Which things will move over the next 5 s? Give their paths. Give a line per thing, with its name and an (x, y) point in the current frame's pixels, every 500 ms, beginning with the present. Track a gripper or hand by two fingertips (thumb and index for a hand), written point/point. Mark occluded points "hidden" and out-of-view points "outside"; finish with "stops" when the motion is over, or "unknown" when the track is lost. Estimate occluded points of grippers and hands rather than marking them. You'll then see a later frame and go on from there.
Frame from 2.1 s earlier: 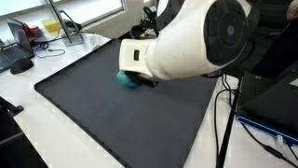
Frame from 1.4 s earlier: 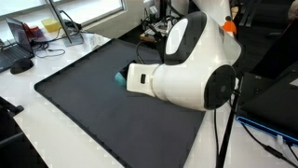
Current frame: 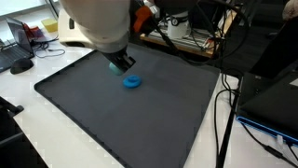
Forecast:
teal measuring spoon: (116, 68) (120, 66) (119, 67) (116, 72) (112, 81) (106, 82) (99, 82) (97, 80) (96, 78) (95, 75) (94, 74)
white VR controller: hidden (296, 11) (289, 10) (278, 13) (266, 20) hidden hidden hidden hidden hidden hidden
operator's hand: outside outside (281, 7)/(282, 19) (275, 10)/(276, 22) (265, 16)/(264, 28) outside outside outside outside outside outside
gripper: (113, 54)/(122, 62) (112, 51)/(121, 57) (111, 51)/(120, 57) (106, 55)/(114, 61) (102, 66)/(109, 71) (93, 67)/(98, 71) (88, 67)/(92, 70) (85, 64)/(90, 66) (85, 62)/(90, 65) (83, 59)/(88, 62) (86, 55)/(91, 58)

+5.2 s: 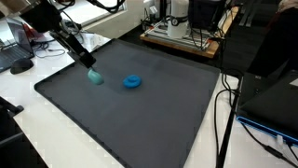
teal measuring spoon: (93, 73) (97, 74) (103, 71) (105, 68) (102, 64) (99, 61) (104, 59) (104, 57) (100, 59) (102, 60) (112, 60)
gripper: (82, 57)/(87, 60) (82, 57)/(88, 60) (94, 57)/(99, 60) (91, 53)/(95, 55) (85, 49)/(87, 49) (87, 50)/(88, 48) (95, 53)/(95, 49) (96, 52)/(96, 47) (89, 49)/(89, 45) (89, 50)/(91, 46) (103, 44)/(108, 42)

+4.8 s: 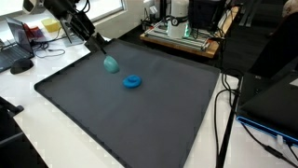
teal measuring spoon: (109, 60) (116, 60) (124, 60) (125, 59) (125, 59) (125, 58) (125, 58) (128, 58) (132, 57) (136, 57) (137, 58)
gripper: (97, 47)/(101, 45) (111, 42)/(116, 41) (116, 44)/(121, 45) (118, 44)/(123, 46) (120, 43)/(125, 45) (122, 43)/(129, 45) (123, 43)/(130, 45) (125, 42)/(133, 44) (129, 40)/(138, 43) (136, 43)/(144, 45) (135, 43)/(143, 45)

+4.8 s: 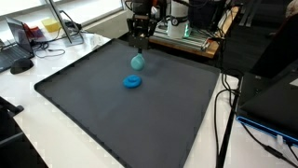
teal measuring spoon: (138, 58) (136, 58) (135, 55) (138, 41) (136, 47) (134, 58) (132, 68) (130, 72) (127, 77) (126, 79) (125, 80)
gripper: (136, 44)/(144, 46) (134, 42)/(142, 44) (134, 40)/(142, 42) (135, 23)/(145, 25) (129, 22)/(140, 26) (126, 44)/(136, 47) (125, 59)/(135, 61) (121, 68)/(130, 70) (116, 69)/(124, 71) (114, 70)/(122, 73) (114, 68)/(120, 73)

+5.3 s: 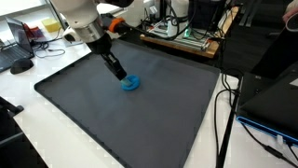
teal measuring spoon: (125, 80) (123, 80) (123, 80) (124, 81) (121, 85) (110, 95) (105, 93) (108, 80) (115, 68) (121, 65) (122, 63)
gripper: (114, 68)/(119, 73) (116, 65)/(118, 72) (117, 65)/(119, 72) (119, 65)/(120, 72) (119, 68)/(117, 75) (110, 79)/(105, 85) (106, 77)/(98, 81) (109, 63)/(100, 67) (115, 50)/(107, 55) (120, 49)/(113, 53) (122, 48)/(117, 53)

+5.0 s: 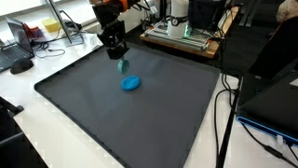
teal measuring spoon: (122, 63) (122, 59) (122, 57) (120, 56) (115, 60) (113, 64) (113, 65) (113, 69) (114, 72) (116, 73) (118, 71)
gripper: (122, 48)/(117, 53) (120, 44)/(116, 49) (120, 41)/(117, 45) (118, 40)/(115, 42) (111, 46)/(108, 49) (109, 50)/(105, 53) (107, 52)/(103, 55) (106, 54)/(101, 57) (108, 58)/(104, 62) (113, 56)/(110, 62) (117, 54)/(117, 61)

